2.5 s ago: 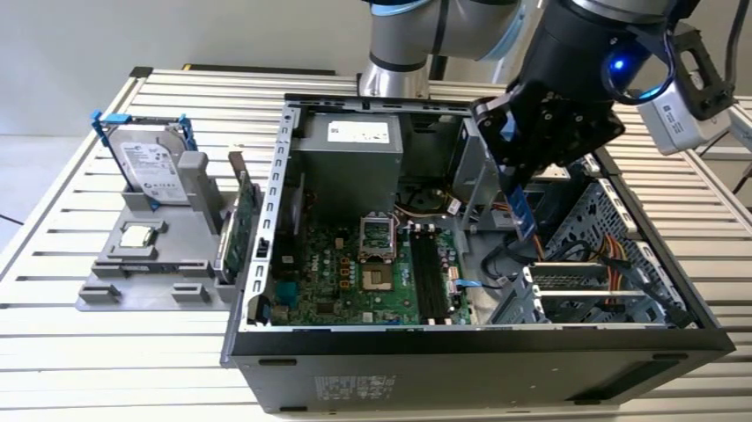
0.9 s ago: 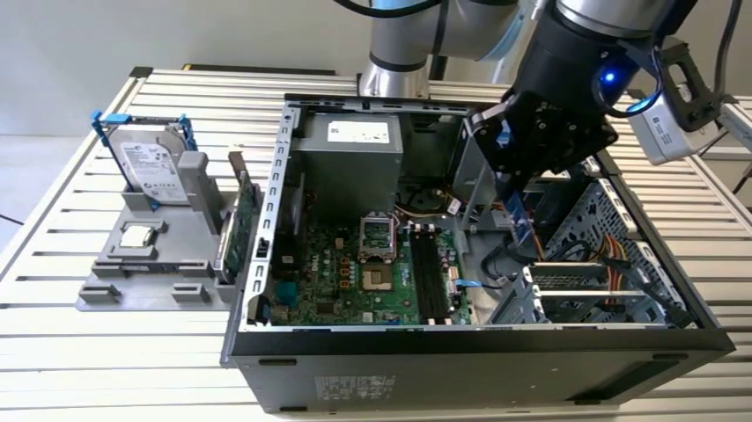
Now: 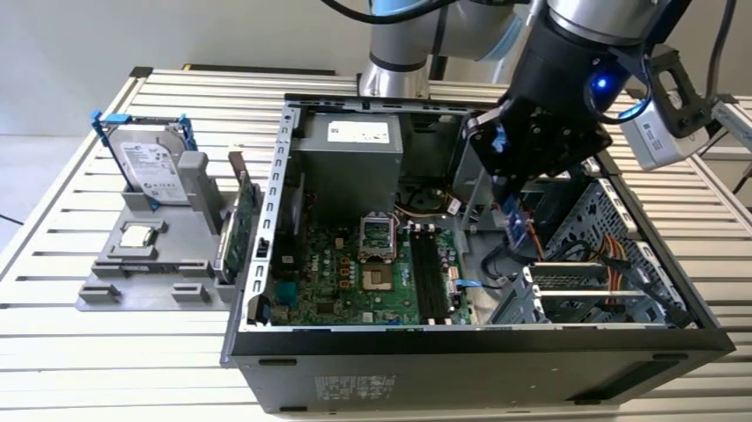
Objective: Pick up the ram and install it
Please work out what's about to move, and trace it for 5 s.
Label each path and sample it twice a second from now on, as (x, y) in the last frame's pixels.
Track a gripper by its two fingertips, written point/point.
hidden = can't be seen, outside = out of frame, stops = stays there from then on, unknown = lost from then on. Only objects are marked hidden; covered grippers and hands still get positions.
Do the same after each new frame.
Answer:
RAM stick: (505, 196) (504, 198) (503, 199) (502, 200) (501, 202) (499, 203) (499, 203) (497, 205) stops
gripper: (502, 198)/(502, 198) (501, 199)/(501, 199) (500, 201)/(500, 201) (498, 202)/(498, 202) (497, 204)/(497, 204) (496, 205)/(496, 205) (495, 206)/(495, 206) (494, 207)/(494, 207) stops

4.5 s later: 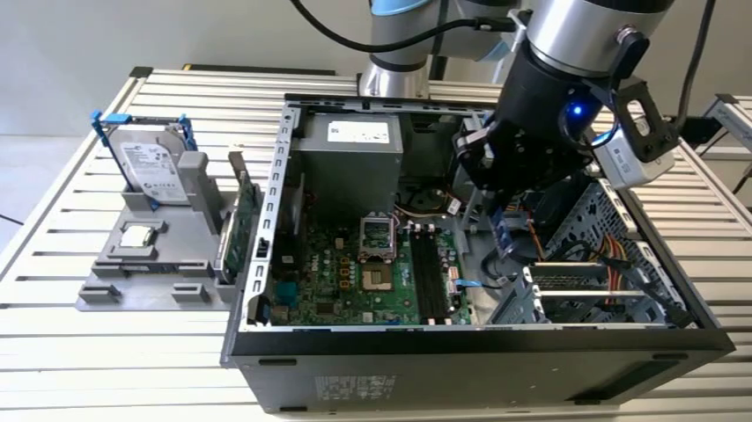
RAM stick: (496, 206) (495, 208) (494, 209) (493, 210) (492, 211) (492, 212) (491, 214) (490, 215) stops

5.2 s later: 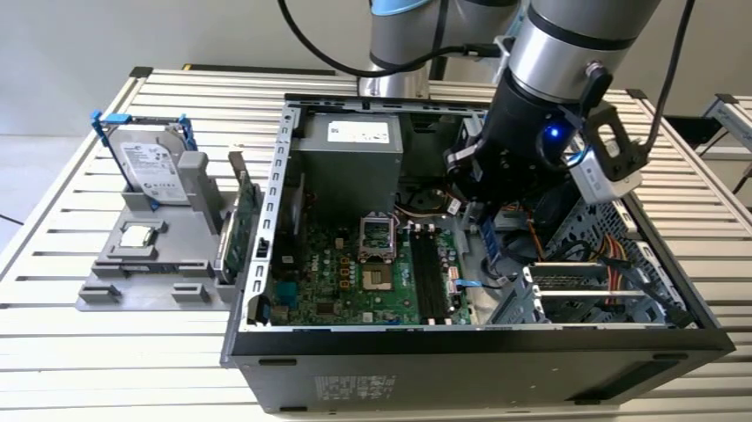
RAM stick: (486, 219) (485, 220) (484, 221) (483, 222) (482, 223) (482, 224) (481, 225) (479, 225) (475, 226) stops
gripper: (482, 219)/(482, 219) (482, 221)/(482, 221) (481, 222)/(481, 222) (480, 224)/(480, 224) (479, 225)/(479, 225) (479, 226)/(479, 226) (479, 226)/(479, 226) (476, 226)/(476, 226) (472, 227)/(472, 227) stops

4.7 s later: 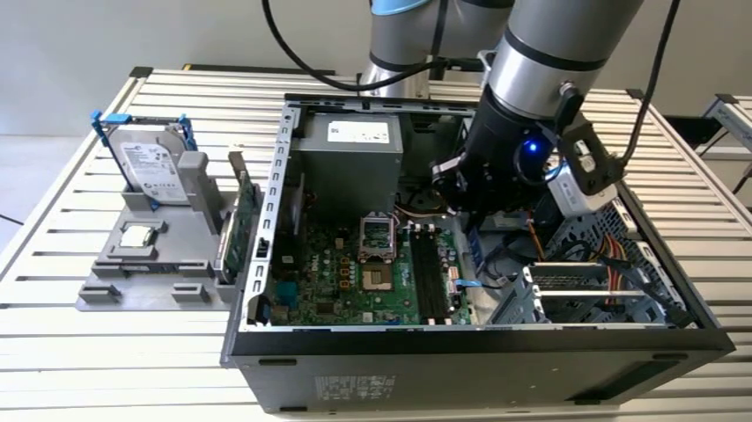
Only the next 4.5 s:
RAM stick: (472, 227) (470, 229) (468, 231) (466, 233) (464, 236) (463, 238) (461, 241) (460, 243) (458, 247) (456, 250)
gripper: (469, 228)/(469, 228) (467, 230)/(467, 230) (465, 232)/(465, 232) (464, 234)/(464, 234) (463, 236)/(463, 236) (461, 239)/(461, 239) (460, 243)/(460, 243) (458, 246)/(458, 246) (457, 249)/(457, 249) (455, 253)/(455, 253)

